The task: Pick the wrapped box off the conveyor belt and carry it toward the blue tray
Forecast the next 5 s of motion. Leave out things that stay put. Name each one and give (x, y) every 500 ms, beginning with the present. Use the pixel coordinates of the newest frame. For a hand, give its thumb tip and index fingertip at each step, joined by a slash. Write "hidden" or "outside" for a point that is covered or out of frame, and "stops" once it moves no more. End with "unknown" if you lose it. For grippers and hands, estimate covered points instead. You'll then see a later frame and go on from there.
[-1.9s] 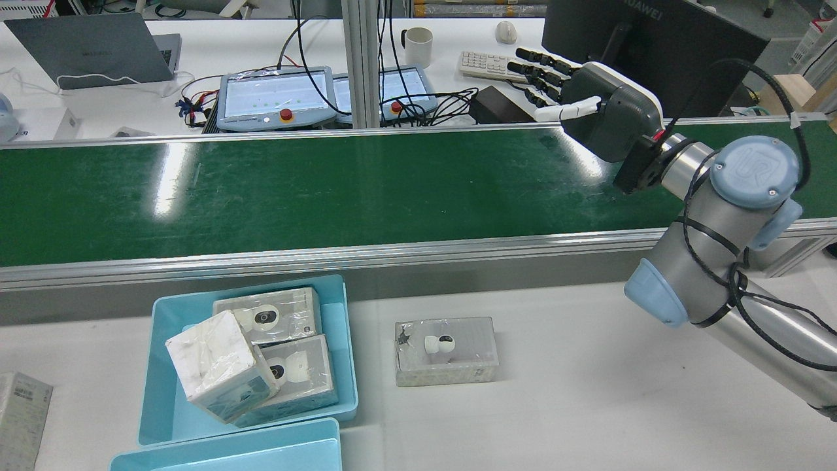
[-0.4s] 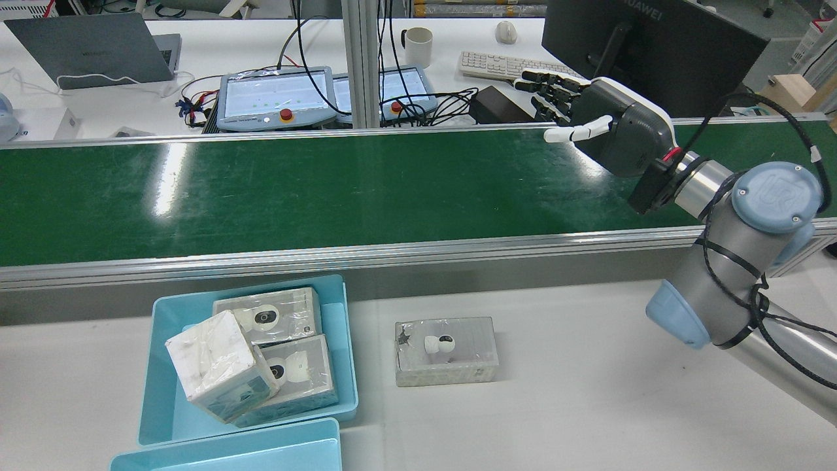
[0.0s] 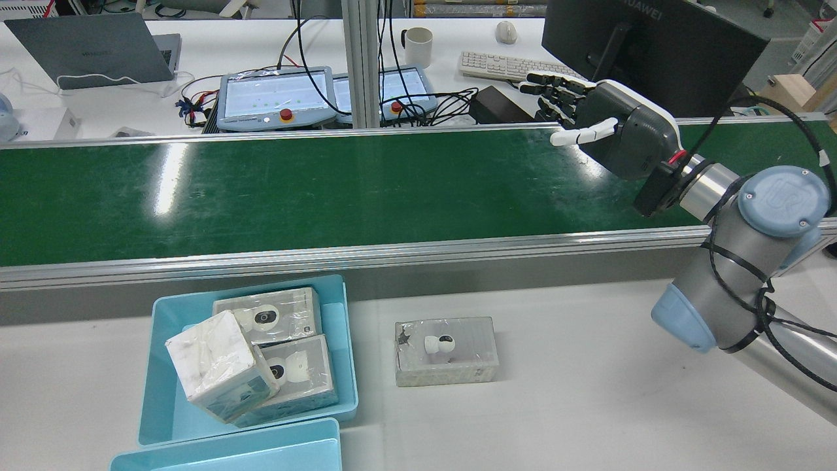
tall wrapped box: hidden hidden hidden hidden hidden (3, 196) (6, 193) (10, 185) (16, 179) (27, 175) (43, 174)

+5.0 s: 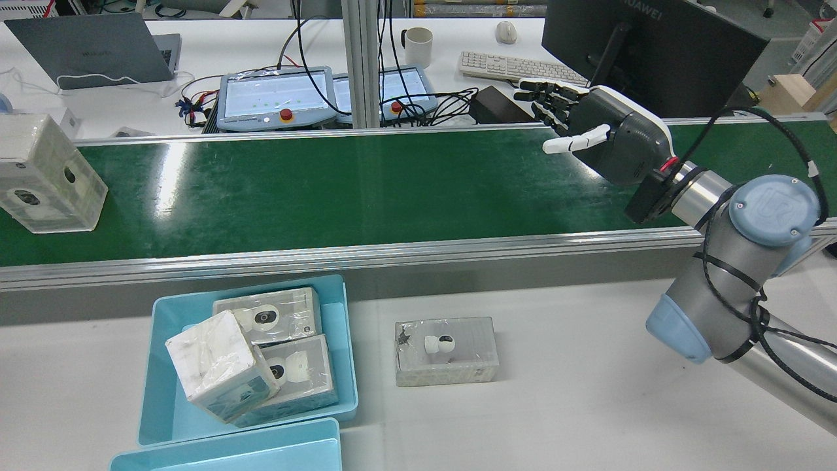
tall wrapped box: (42, 174) (57, 173) (77, 171) (98, 170) (119, 169) (141, 168) (163, 167) (185, 166) (205, 165) (227, 164) (247, 164)
five-fingered robot hand: (544, 147)/(519, 84) (541, 147)/(519, 84) (540, 145)/(518, 82) (547, 146)/(524, 86) (554, 147)/(530, 89) (559, 147)/(532, 90) (559, 146)/(528, 85) (554, 145)/(525, 87) (537, 141)/(508, 84) (508, 142)/(482, 85) (499, 152)/(474, 96)

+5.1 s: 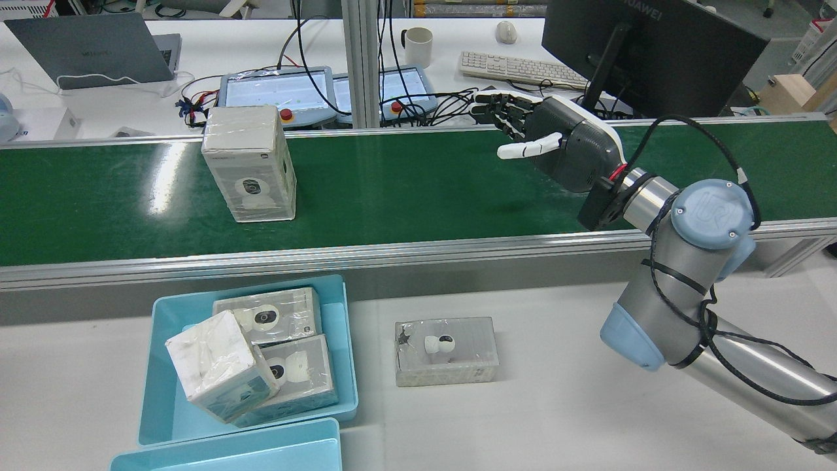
tall wrapped box: (250, 164) (270, 162) (293, 162) (314, 160) (335, 159) (355, 159) (376, 158) (399, 157) (420, 156) (438, 156) (441, 156)
five-fingered robot hand: (498, 153)/(473, 98) (500, 161)/(473, 102) (502, 158)/(475, 103) (500, 159)/(476, 103) (501, 157)/(478, 105) (508, 148)/(481, 110) (508, 150)/(482, 111) (502, 163)/(480, 109) (492, 172)/(474, 108) (475, 174)/(460, 111) (445, 181)/(437, 120)

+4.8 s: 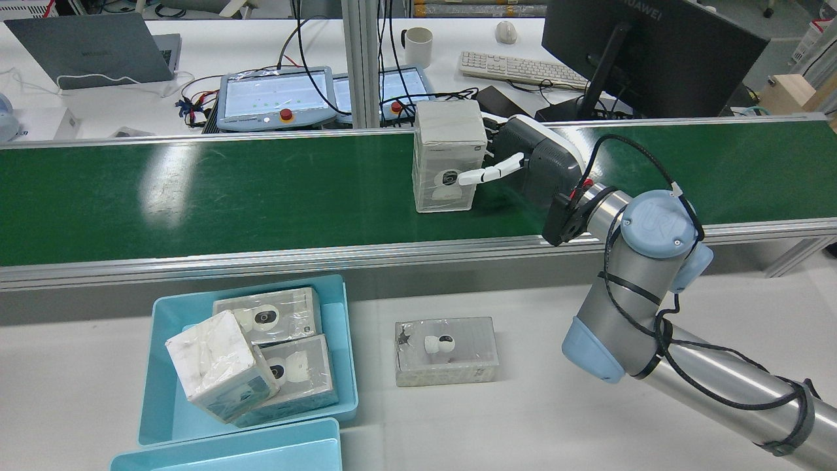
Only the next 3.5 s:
tall wrapped box: (449, 154) (432, 157) (431, 171) (396, 209) (334, 266) (293, 304) (294, 297) (304, 296)
five-fingered robot hand: (459, 179)/(447, 119) (428, 183)/(424, 120) (430, 190)/(421, 118) (394, 227)/(386, 147) (328, 288)/(325, 200) (285, 326)/(283, 232) (277, 331)/(264, 204) (272, 309)/(261, 185)

